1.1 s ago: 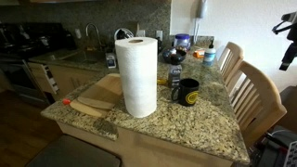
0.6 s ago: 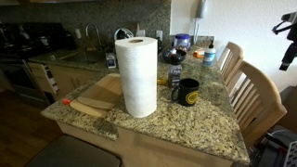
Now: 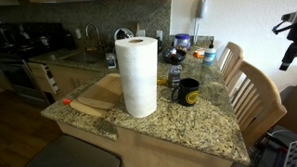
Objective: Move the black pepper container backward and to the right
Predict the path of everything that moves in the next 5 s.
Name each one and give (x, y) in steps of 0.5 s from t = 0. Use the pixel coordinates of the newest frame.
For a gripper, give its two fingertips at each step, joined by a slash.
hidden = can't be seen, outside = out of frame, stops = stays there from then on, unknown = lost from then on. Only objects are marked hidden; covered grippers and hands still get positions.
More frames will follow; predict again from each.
gripper: (288, 61)/(283, 69) (288, 61)/(283, 69) (245, 42)/(235, 45) (237, 37)/(226, 38) (215, 50)/(204, 55) (206, 53)/(193, 59) (201, 57)/(189, 62) (199, 58)/(186, 63) (188, 56)/(175, 63) (189, 51)/(175, 57) (179, 57)/(166, 63)

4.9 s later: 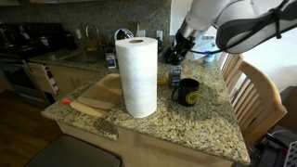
black pepper container: (174, 72) (174, 72) (175, 72) (181, 72) (186, 57) (198, 36) (203, 51) (208, 57) (212, 61) stops
gripper: (181, 55)/(168, 62) (179, 56)/(165, 62) (180, 58)/(168, 63) (183, 60)/(175, 64) (189, 48)/(180, 50) (205, 20)/(195, 23) (206, 40)/(197, 43) (217, 45)/(208, 48) (221, 52)/(205, 54) (215, 46)/(200, 47) (209, 22)/(195, 24)

